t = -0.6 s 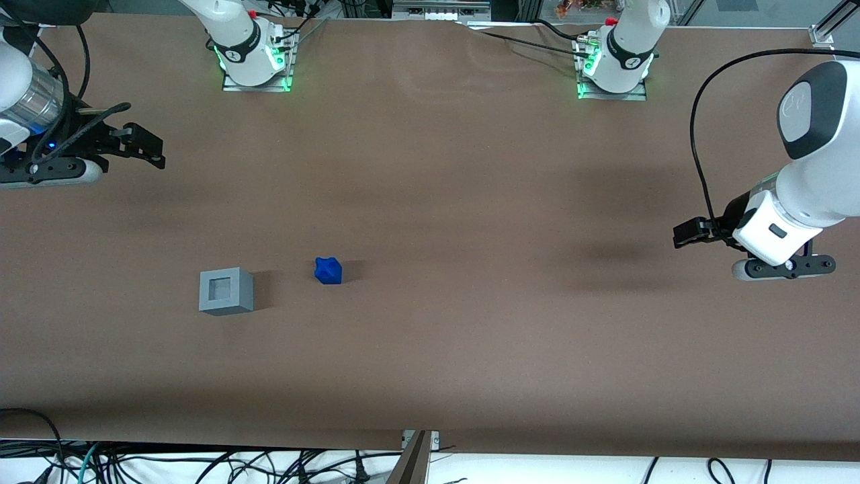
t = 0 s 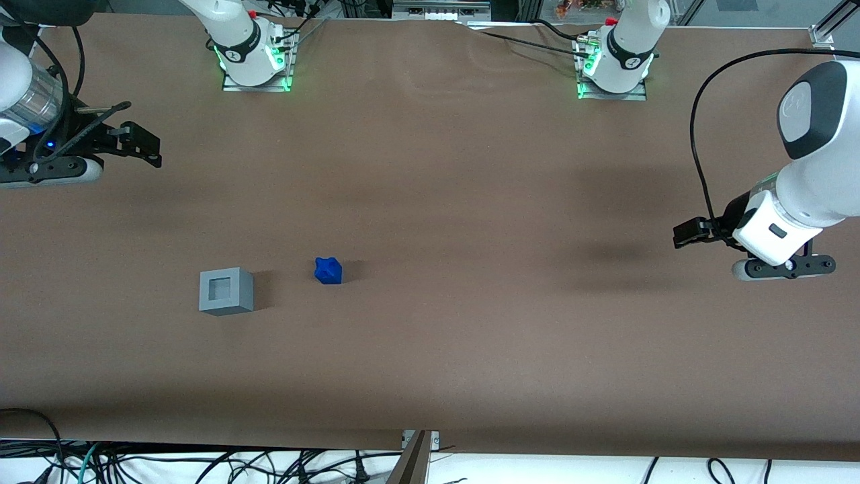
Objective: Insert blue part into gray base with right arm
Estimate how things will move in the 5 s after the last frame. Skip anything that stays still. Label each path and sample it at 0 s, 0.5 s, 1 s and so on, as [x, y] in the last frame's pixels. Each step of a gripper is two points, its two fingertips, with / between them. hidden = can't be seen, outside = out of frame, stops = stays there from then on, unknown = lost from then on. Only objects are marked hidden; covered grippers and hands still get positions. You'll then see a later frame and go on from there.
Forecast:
blue part: [328, 270] [328, 270] [328, 270] [328, 270] [328, 270] [328, 270] [328, 270] [327, 270] [311, 271] [243, 268] [212, 273]
gripper: [105, 168]/[157, 164] [105, 168]/[157, 163] [106, 169]/[158, 164] [119, 176]/[169, 170] [230, 220]/[273, 218] [297, 252]/[334, 253] [307, 266]/[341, 268] [318, 270]/[339, 272] [306, 269]/[326, 269] [219, 270]/[242, 267] [191, 274]/[213, 271]

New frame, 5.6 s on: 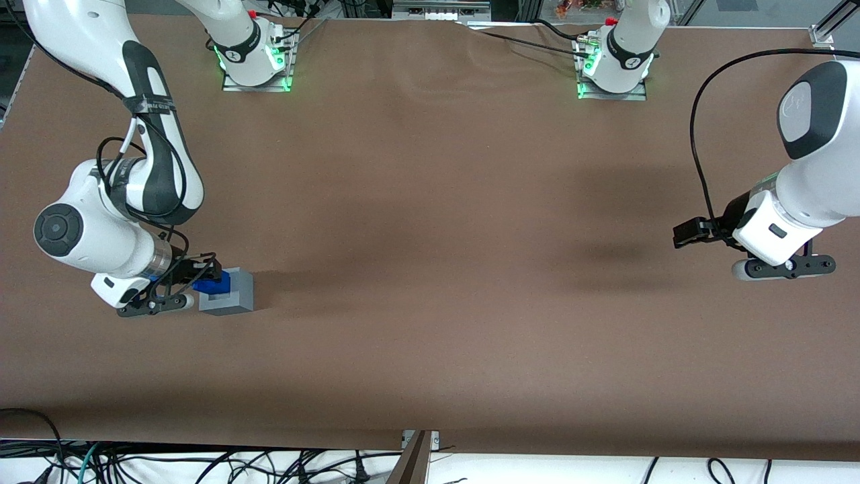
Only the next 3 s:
gripper: [198, 282]/[219, 279] [198, 286]/[219, 282] [205, 288]/[226, 284] [190, 291]/[228, 285] [144, 249]/[188, 239] [109, 195]/[158, 185] [102, 187]/[152, 178]

